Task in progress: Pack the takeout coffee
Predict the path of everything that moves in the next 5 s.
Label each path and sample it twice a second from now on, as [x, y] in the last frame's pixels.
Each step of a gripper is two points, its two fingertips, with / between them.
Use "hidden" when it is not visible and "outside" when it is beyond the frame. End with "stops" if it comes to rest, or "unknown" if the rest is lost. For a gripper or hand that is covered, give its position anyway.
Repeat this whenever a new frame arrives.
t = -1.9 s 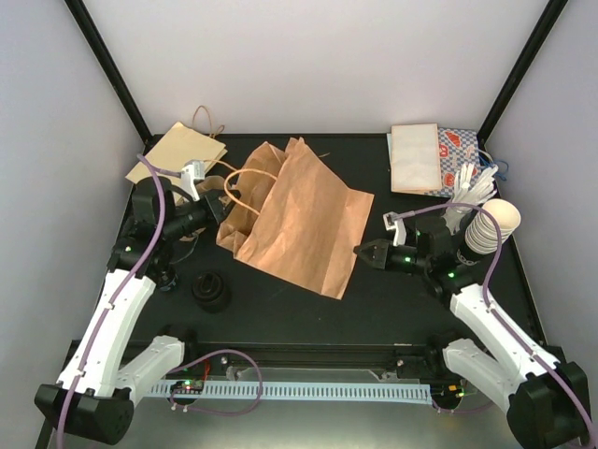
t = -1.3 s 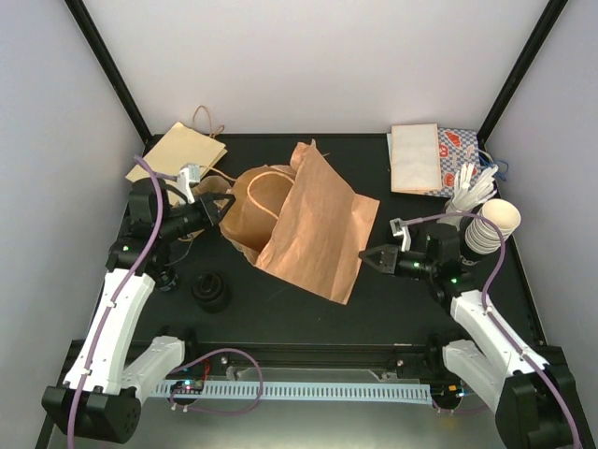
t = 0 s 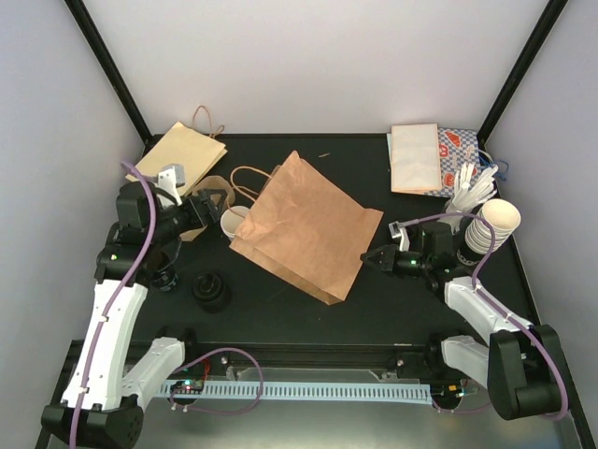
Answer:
brown paper bag: [305, 227] [305, 227] [305, 228] [305, 229] [306, 221] [281, 211] [264, 205] [287, 218] [297, 224] [309, 223] [315, 226]
robot's left gripper: [200, 199]/[224, 193] [217, 200]/[237, 195] [232, 201]/[248, 194] [243, 180]/[247, 178] [242, 166]/[242, 166] [235, 161]/[236, 161] [258, 144]/[258, 144] [282, 148]/[282, 148] [304, 159]/[304, 159] [324, 171]/[324, 171] [331, 174]/[337, 176]
robot's right gripper: [361, 257]/[361, 257] [361, 257]/[361, 257] [361, 258]/[361, 258] [360, 258]/[360, 258] [361, 255]/[361, 255] [361, 251]/[361, 251] [360, 247]/[366, 249] [360, 239]/[370, 243] [346, 255]/[356, 257] [342, 261]/[353, 263] [345, 255]/[357, 257]

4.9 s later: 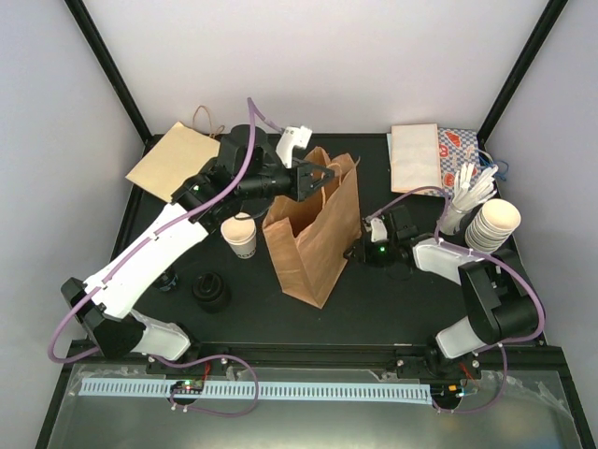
brown paper bag: [314, 225] [323, 231] [322, 231] [321, 231] [321, 229] [320, 217] [324, 184] [334, 181] stops
robot's left gripper: [330, 174]/[333, 175] [321, 176]/[342, 189] [251, 179]/[285, 197] [269, 200]/[297, 213] [289, 209]/[294, 211] [288, 198]/[288, 198] [291, 168]/[291, 168] [295, 166]/[301, 164] [275, 163]/[302, 156] [223, 186]/[258, 187] [209, 232]/[246, 233]
robot's right gripper: [344, 255]/[356, 257] [350, 254]/[363, 255] [359, 246]/[375, 246] [373, 229]/[391, 230] [385, 224]/[405, 225] [394, 220]/[416, 222] [396, 221]/[418, 223] [395, 221]/[417, 223] [394, 221]/[416, 223] [388, 221]/[422, 224] [388, 222]/[423, 225]

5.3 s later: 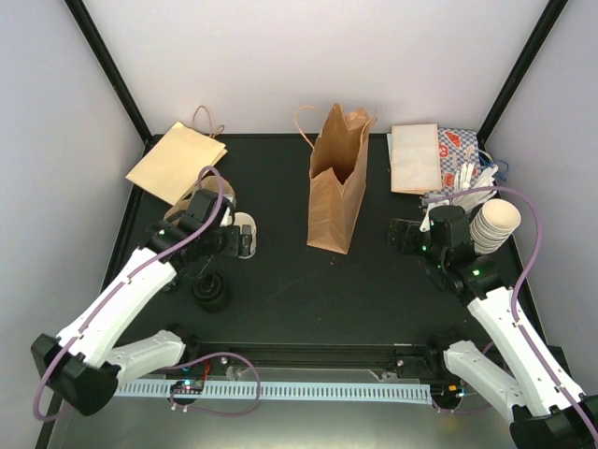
robot's left gripper: [216, 237]/[250, 238] [197, 228]/[224, 223] [183, 214]/[209, 197] [187, 217]/[208, 197] [191, 212]/[201, 202] [188, 208]/[198, 199] [193, 212]/[206, 201] [214, 197]/[237, 192] [236, 196]/[255, 195] [233, 202]/[250, 202] [232, 209]/[247, 209]
robot's right gripper: [387, 223]/[422, 227] [381, 228]/[415, 231] [377, 231]/[409, 233] [378, 232]/[411, 234] [378, 232]/[411, 234] [378, 233]/[410, 234] [372, 236]/[404, 236] stops

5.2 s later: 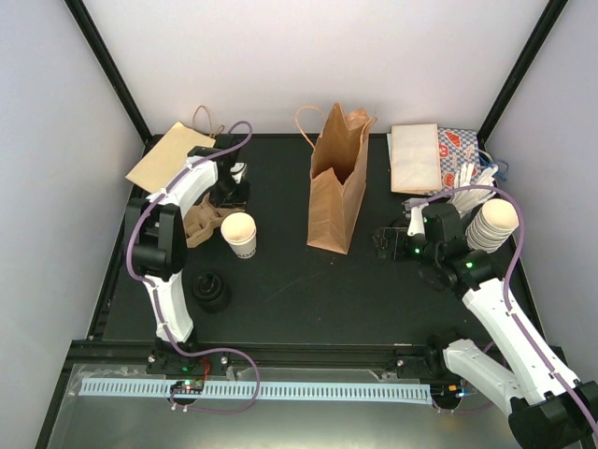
cardboard cup carrier: [206, 216] [206, 215] [205, 213] [201, 205] [214, 206] [273, 239] [292, 274] [308, 282] [309, 287] stops
robot's left gripper: [233, 208]/[245, 208] [234, 203]/[237, 203] [229, 194]/[232, 194] [223, 184]/[225, 184] [211, 167]/[214, 167] [274, 219]/[277, 221] [303, 266]/[306, 268] [323, 262]/[350, 278] [258, 224]/[293, 232] [240, 222]/[275, 229] [236, 220]/[271, 229]
robot's right gripper: [370, 236]/[401, 236] [370, 236]/[401, 236] [369, 236]/[401, 236] [369, 236]/[401, 236] [369, 235]/[400, 235] [370, 235]/[401, 235] [371, 236]/[402, 237] [372, 240]/[403, 243] [335, 273]/[364, 269] [300, 286]/[328, 278] [294, 292]/[319, 286]

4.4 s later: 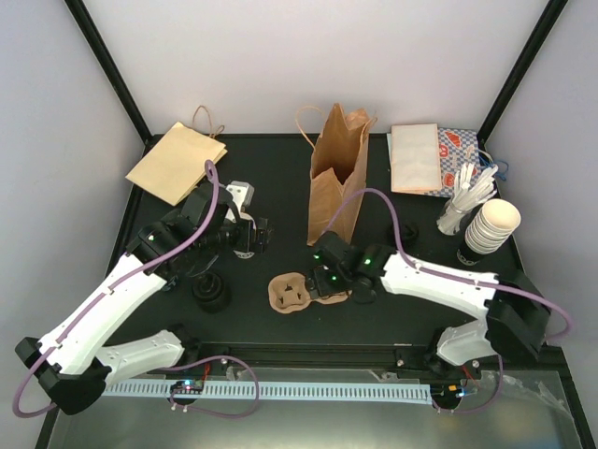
cardboard cup carrier: [309, 287] [309, 287] [307, 288] [302, 288] [302, 288] [303, 286] [305, 276] [312, 247] [346, 202] [398, 153] [427, 134]
robot's left gripper: [239, 222]/[275, 229] [236, 220]/[272, 229] [233, 223]/[268, 230] [232, 223]/[267, 231] [231, 223]/[267, 231] [231, 224]/[267, 231] [231, 223]/[266, 231] [219, 216]/[256, 223] [239, 199]/[273, 206] [289, 154]/[320, 159] [307, 152]/[317, 154]
robot's right gripper: [306, 286]/[333, 279] [294, 292]/[319, 285] [295, 296]/[316, 290] [296, 289]/[311, 285] [293, 284]/[314, 279] [295, 293]/[312, 288] [297, 282]/[309, 279] [301, 255]/[313, 249] [335, 189]/[350, 183] [391, 148]/[408, 146] [419, 141]/[438, 139]

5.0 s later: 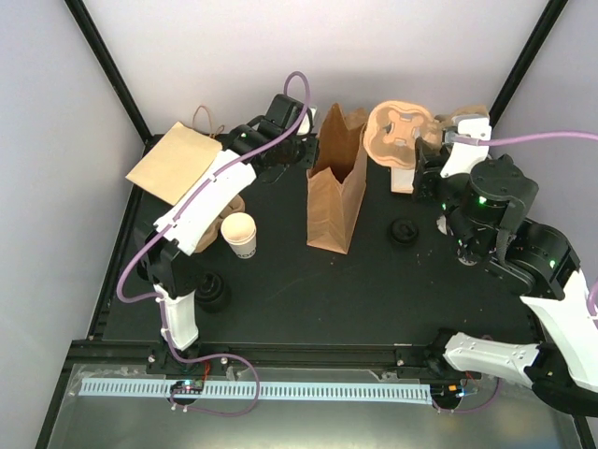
brown paper bag: [336, 181] [320, 185] [310, 192] [306, 199] [306, 202] [308, 204] [311, 205] [312, 205] [310, 208] [312, 209] [314, 211]
cardboard cup carrier: [427, 134] [415, 140] [400, 149] [391, 162] [382, 168] [362, 168] [350, 179] [351, 182] [355, 169] [344, 184] [335, 199]
robot's left gripper: [307, 152]/[317, 153] [303, 153]/[304, 153] [284, 169]/[284, 169] [286, 174]/[287, 174] [288, 179]/[288, 179] [288, 179]/[289, 179] [289, 179]/[289, 180] [290, 180]/[290, 180] [291, 181]/[291, 181] [291, 180]/[291, 181] [296, 182]/[296, 182]
robot's right gripper: [419, 141]/[438, 139] [410, 144]/[429, 141] [395, 152]/[410, 150] [388, 178]/[401, 173] [374, 176]/[387, 170] [359, 175]/[370, 168] [349, 188]/[360, 181] [349, 194]/[360, 187] [355, 173]/[368, 166] [340, 199]/[352, 191] [329, 216]/[339, 208]

